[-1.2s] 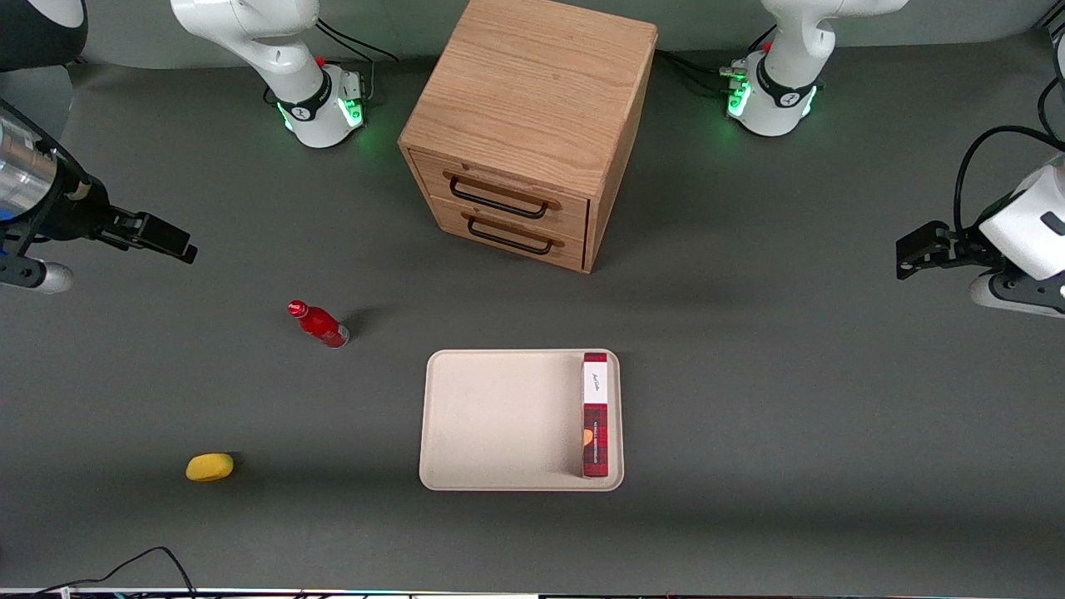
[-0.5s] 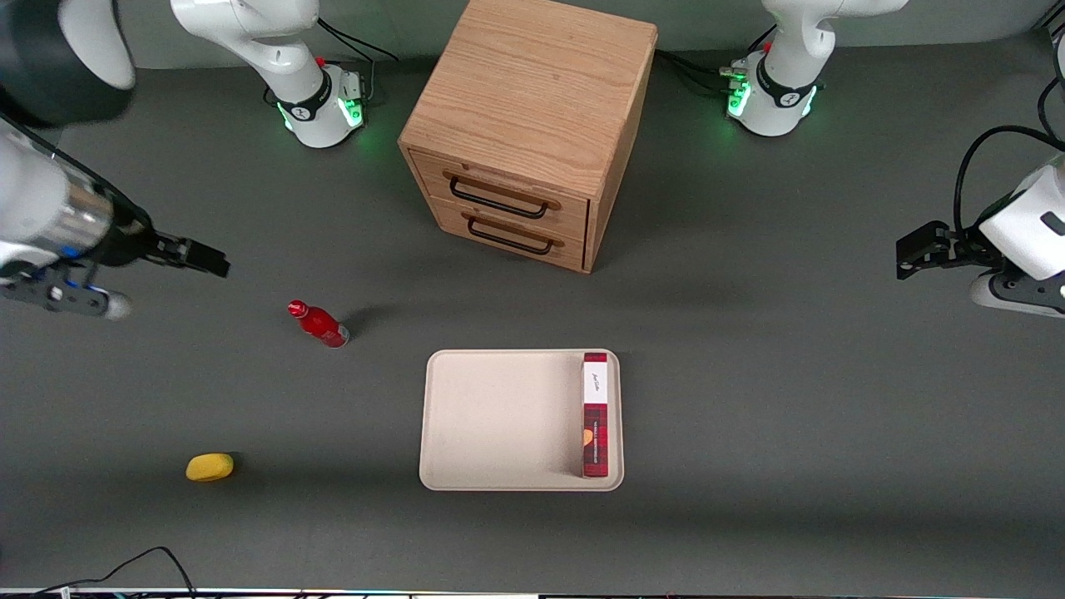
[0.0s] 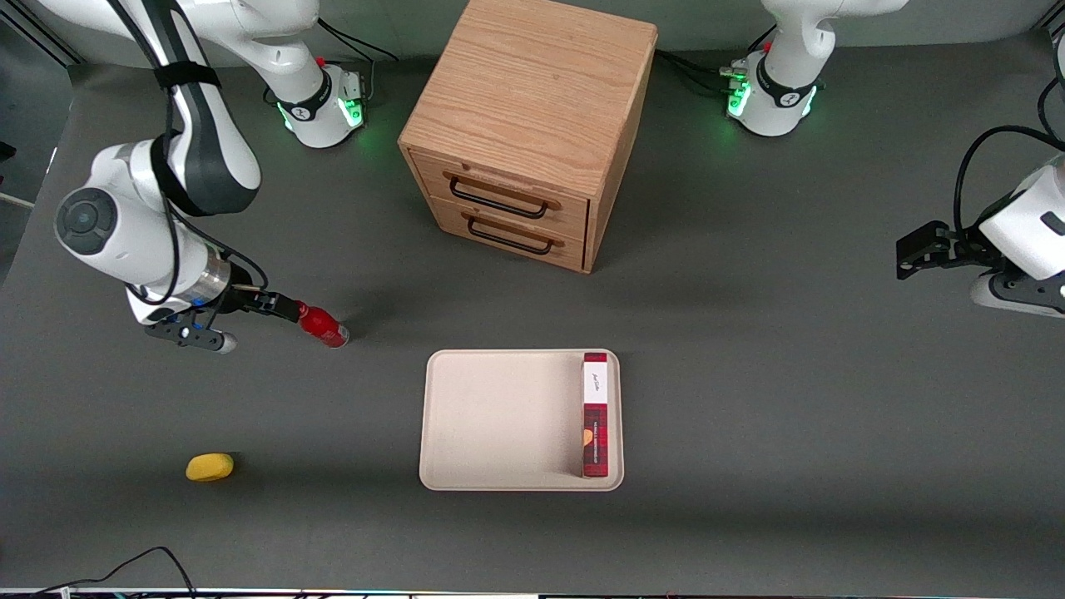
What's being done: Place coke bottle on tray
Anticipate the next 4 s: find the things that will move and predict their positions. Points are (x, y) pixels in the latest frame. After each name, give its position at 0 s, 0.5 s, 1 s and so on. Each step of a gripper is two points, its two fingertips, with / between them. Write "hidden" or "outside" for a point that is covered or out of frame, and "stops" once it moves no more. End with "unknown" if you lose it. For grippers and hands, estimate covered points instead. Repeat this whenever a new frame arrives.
red coke bottle: (319, 324) (319, 324) (326, 326) (309, 323) (250, 296) (360, 371) (428, 425) (438, 441) (438, 441)
left gripper: (298, 318)/(303, 303) (323, 319)/(328, 306) (316, 314)/(321, 301) (299, 313)/(304, 298) (225, 285)/(230, 266) (342, 374)/(348, 358) (420, 434)/(429, 419) (381, 402)/(391, 385) (288, 318)/(296, 297)

